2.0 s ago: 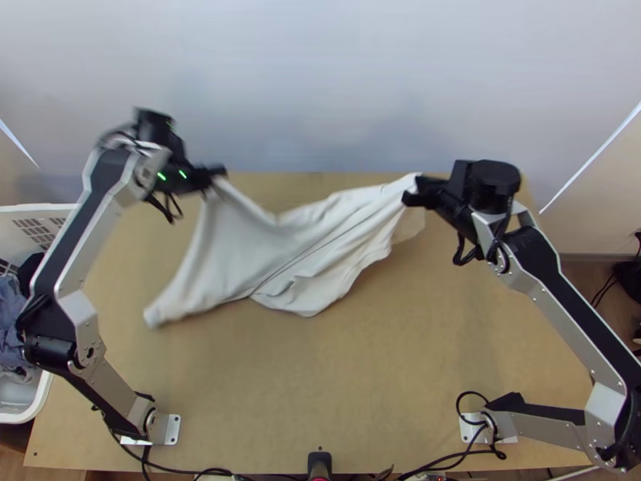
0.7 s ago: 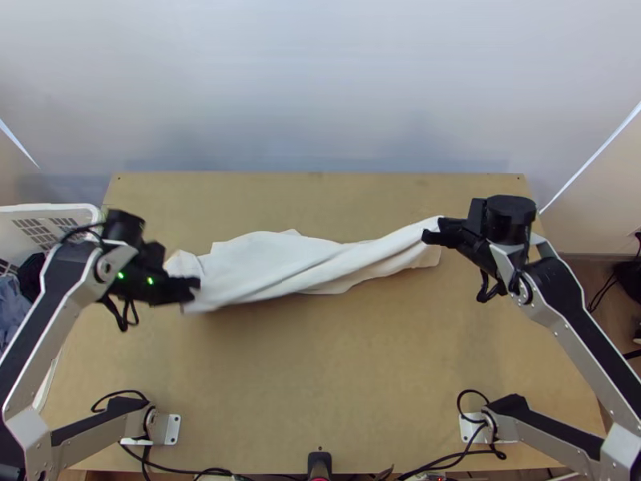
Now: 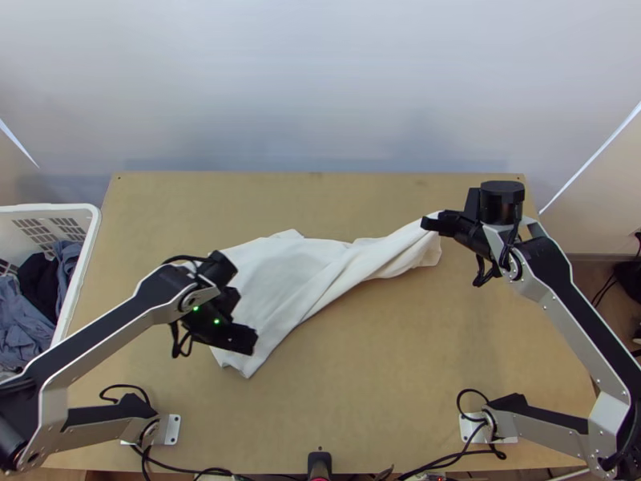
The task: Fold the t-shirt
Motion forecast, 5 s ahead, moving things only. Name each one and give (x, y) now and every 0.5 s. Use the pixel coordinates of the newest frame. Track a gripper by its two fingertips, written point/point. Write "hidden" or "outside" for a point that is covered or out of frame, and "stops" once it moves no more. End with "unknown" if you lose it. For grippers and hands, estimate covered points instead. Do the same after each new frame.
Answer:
white t-shirt: (306, 279) (303, 279) (303, 279) (303, 279) (303, 279) (303, 279) (306, 270) (307, 241) (304, 188) (304, 138) (314, 106)
robot's left gripper: (228, 350)/(250, 355) (231, 348)/(263, 340) (228, 339)/(254, 321) (222, 341)/(247, 326) (228, 345)/(249, 333) (231, 347)/(251, 337) (242, 326)/(242, 326) (183, 224)/(183, 223) (104, 141)/(105, 141) (32, 47)/(33, 47) outside
robot's right gripper: (438, 214)/(439, 214) (439, 213)/(440, 213) (437, 212)/(438, 213) (436, 214)/(437, 214) (434, 215)/(435, 215) (434, 215)/(435, 216) (437, 212)/(438, 212) (462, 165)/(463, 165) (506, 122)/(506, 122) (548, 16)/(549, 16) outside

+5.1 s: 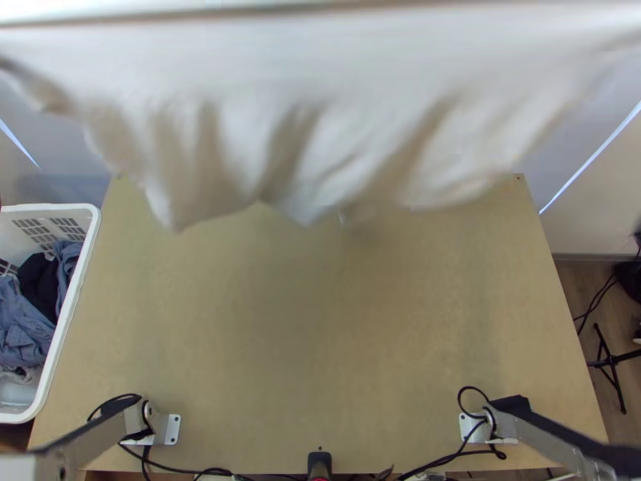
white t-shirt: (316, 100) (320, 95) (325, 90) (330, 85) (326, 213) (318, 272) (325, 253) (326, 135) (330, 109) (323, 227) (327, 237)
robot's left gripper: outside outside (80, 74)/(81, 74) (24, 67)/(25, 67) outside (103, 177)/(103, 177) (141, 170)/(142, 170) (67, 20)/(67, 20) (15, 52)/(15, 51) outside outside
robot's right gripper: outside (597, 38)/(598, 38) (531, 21)/(532, 22) outside outside (520, 152)/(520, 152) (499, 151)/(499, 151) outside outside (639, 124)/(638, 123) outside

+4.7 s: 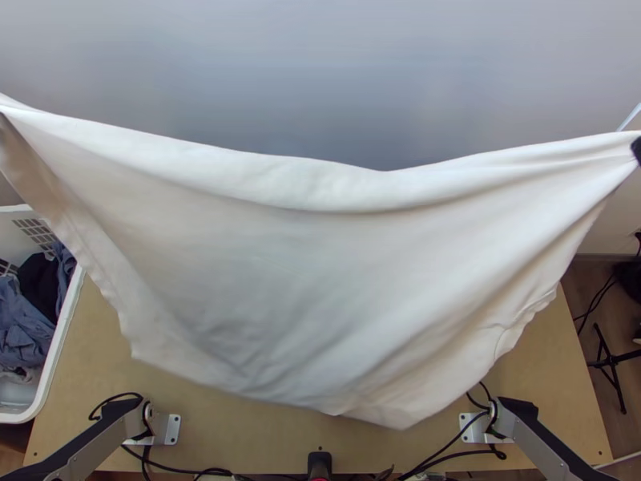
white t-shirt: (316, 269) (335, 215) (332, 265) (320, 282) (316, 289) (320, 287) (319, 284) stops
robot's left gripper: outside outside outside (33, 120)/(33, 120) (172, 190)/(172, 190) (210, 193)/(210, 193) (213, 178)/(214, 178) (192, 167)/(213, 154) (182, 187)/(204, 172) (167, 219)/(193, 206) (152, 239)/(179, 225)
robot's right gripper: (639, 125)/(639, 124) outside outside (590, 119)/(590, 119) (457, 192)/(457, 192) (449, 196)/(450, 196) (456, 171)/(459, 174) (458, 163)/(475, 187) (451, 268)/(476, 297) (435, 357)/(464, 377) (423, 361)/(436, 367)

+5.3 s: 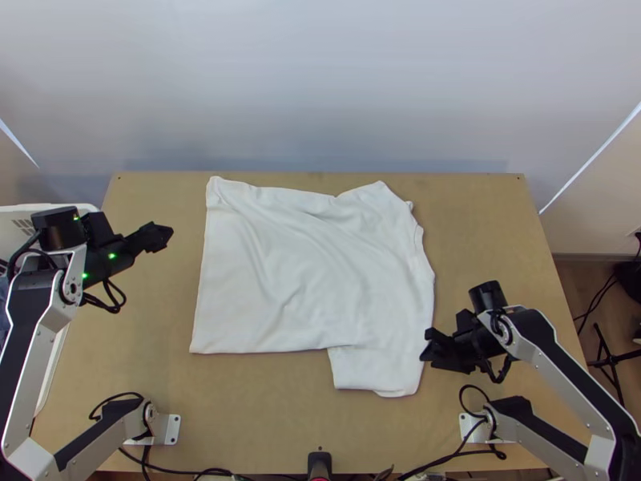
white t-shirt: (317, 280) (317, 280) (317, 280) (317, 280) (317, 280) (317, 280) (317, 280) (317, 267) (317, 235) (325, 195) (332, 156)
robot's left gripper: (145, 245)/(173, 231) (134, 256)/(164, 245) (120, 275)/(152, 269) (123, 283)/(154, 278) (155, 334)/(182, 336) (184, 345)/(202, 354) (190, 347)/(196, 350) (196, 317)/(196, 317) (180, 205)/(180, 205) (89, 43)/(89, 43) outside
robot's right gripper: (418, 359)/(431, 366) (418, 359)/(425, 363) (415, 357)/(424, 361) (412, 358)/(428, 364) (418, 362)/(418, 362) (418, 361)/(418, 361) (420, 358)/(420, 358) (424, 341)/(425, 341) (452, 210)/(452, 210) (493, 60)/(493, 60) outside

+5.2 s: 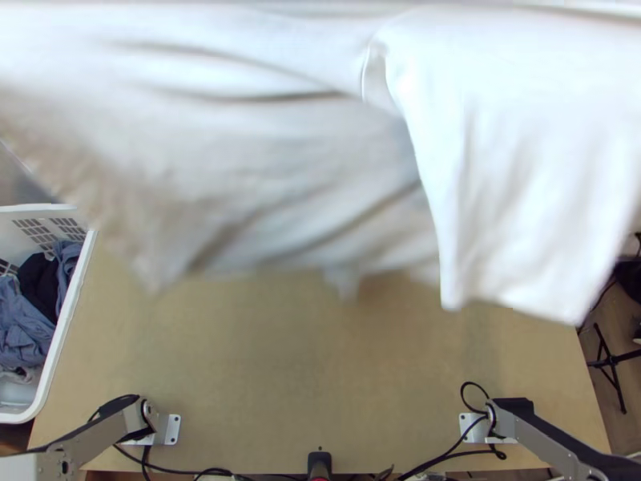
white t-shirt: (335, 140) (313, 242) (310, 299) (314, 309) (314, 304) (312, 295) (312, 295) (312, 300) (312, 304) stops
robot's left gripper: outside (9, 111)/(9, 111) (156, 222)/(156, 222) (183, 213)/(183, 213) (192, 197)/(192, 197) (198, 193)/(198, 193) (198, 190)/(198, 190) (197, 196)/(197, 196) (195, 214)/(195, 214) (198, 236)/(198, 236) (189, 247)/(211, 240)
robot's right gripper: outside (566, 92)/(566, 92) (450, 200)/(450, 200) (431, 215)/(431, 215) (425, 202)/(425, 202) (424, 183)/(424, 183) (424, 187)/(424, 187) (424, 211)/(424, 212) (429, 224)/(429, 224) (426, 243)/(426, 243) (416, 248)/(438, 263)

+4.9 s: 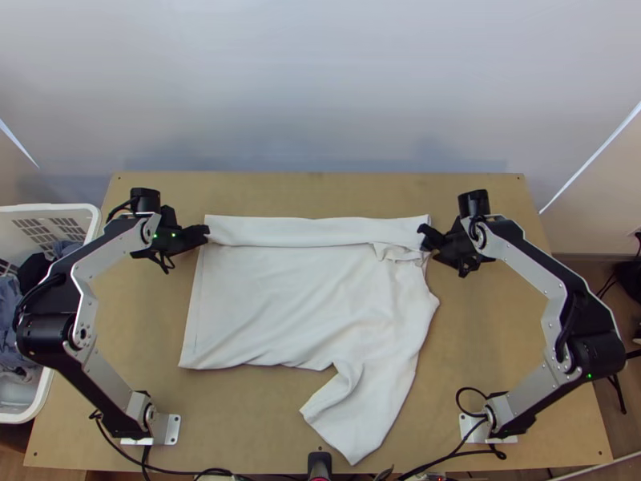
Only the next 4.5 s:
robot's left gripper: (193, 246)/(207, 241) (180, 261)/(207, 266) (173, 346)/(185, 360) (180, 367)/(188, 376) (178, 363)/(186, 373) (191, 365)/(191, 365) (196, 355)/(196, 355) (196, 354)/(196, 354) (194, 353)/(194, 353) (192, 350)/(192, 350)
robot's right gripper: (420, 248)/(433, 257) (420, 252)/(447, 272) (405, 283)/(429, 307) (403, 288)/(427, 312) (403, 293)/(428, 316) (400, 333)/(428, 353) (404, 374)/(432, 386) (402, 388)/(420, 392) (397, 394)/(414, 395) (399, 383)/(401, 383)

